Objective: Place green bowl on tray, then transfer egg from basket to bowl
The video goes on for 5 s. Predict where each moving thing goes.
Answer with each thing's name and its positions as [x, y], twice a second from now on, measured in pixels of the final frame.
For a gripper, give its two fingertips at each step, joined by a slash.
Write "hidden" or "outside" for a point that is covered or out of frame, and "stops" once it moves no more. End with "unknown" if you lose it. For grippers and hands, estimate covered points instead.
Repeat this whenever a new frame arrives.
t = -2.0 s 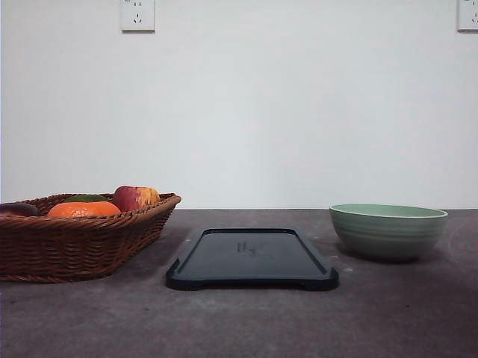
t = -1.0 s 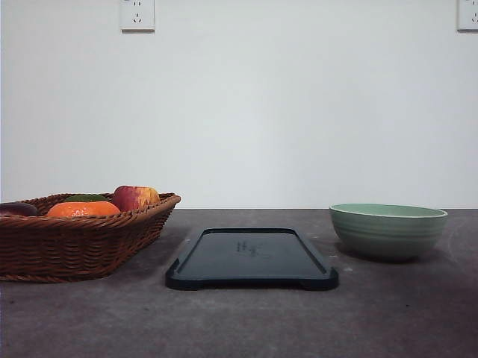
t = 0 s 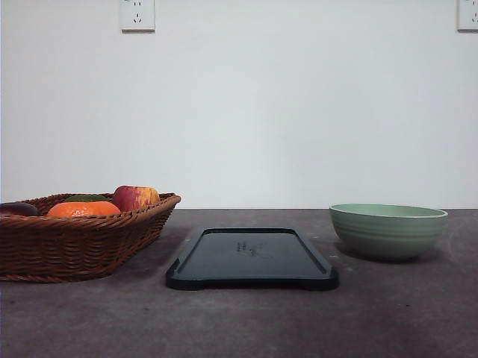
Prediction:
green bowl: [388, 232] [388, 232] [388, 232] [388, 232] [389, 232] [392, 230] [390, 194] [305, 173] [257, 209] [249, 216] [247, 225]
robot's left gripper: outside outside outside/[4, 122] stops
robot's right gripper: outside [477, 134]/[477, 135] [463, 158]/outside [455, 146]/outside [433, 178]/[463, 185] [441, 229]/[441, 229] [445, 192]/[445, 192] [338, 167]/[338, 167] [286, 200]/[286, 200] [284, 206]/[284, 206] [272, 203]/[285, 205]

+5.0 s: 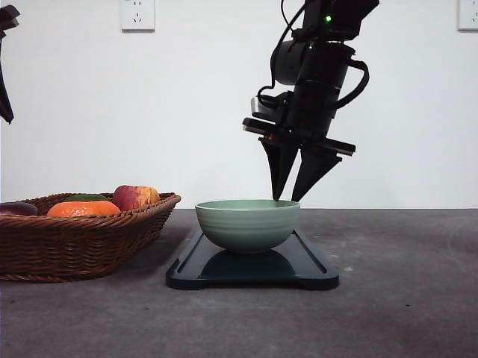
brown egg: hidden hidden hidden hidden hidden hidden hidden hidden [89, 203] [147, 119] [221, 153]
robot's left gripper: outside/[6, 120] outside/[4, 122] outside/[3, 123] outside/[15, 126] [56, 146]/[89, 137] [78, 217]/[110, 212] [80, 239]/[112, 236] [86, 239]/[105, 237] [89, 209]/[109, 206] [150, 130]/[167, 123] [234, 150]/[250, 146]
robot's right gripper: [272, 203]/[285, 205] [295, 148]/[307, 150] [351, 128]/[365, 131] [427, 106]/[442, 109] stops

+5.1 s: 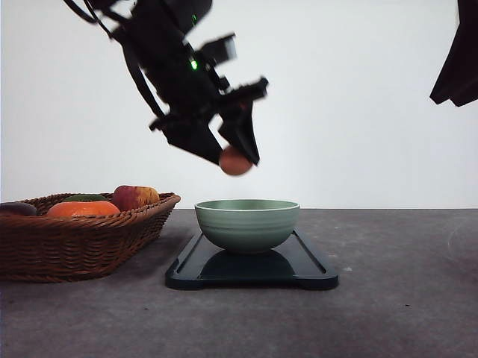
brown egg: [236, 160] [248, 193] [249, 210] [248, 218] [246, 222] hidden hidden hidden hidden hidden hidden
robot's left gripper: [241, 164]/[257, 161] [256, 208]/[272, 206] [256, 223]/[273, 222] [253, 224]/[270, 223] [250, 229]/[272, 228] [242, 221]/[273, 218] [236, 157]/[266, 150] [178, 108]/[208, 96] [26, 75]/[63, 61] outside outside
robot's right gripper: [428, 103]/[444, 106] [428, 103]/[444, 106] [431, 106]/[447, 109] [432, 108]/[448, 111] [432, 108]/[448, 111] [432, 108]/[448, 111] [433, 108]/[448, 111] [433, 108]/[448, 111] [433, 108]/[448, 111] [437, 110]/[447, 112] [440, 110]/[442, 111]

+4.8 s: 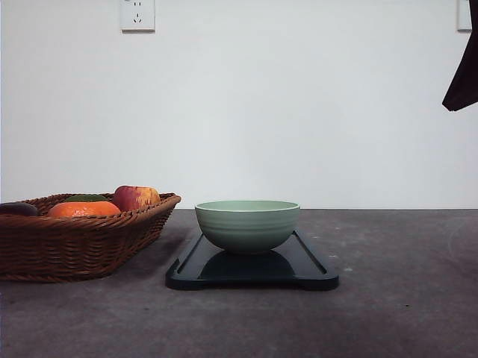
robot's right gripper: [440, 110]/[441, 110] [440, 110]/[442, 111] [440, 110]/[442, 111] [440, 110]/[442, 110] [440, 110]/[442, 110] [449, 96]/[450, 96] outside outside outside outside outside

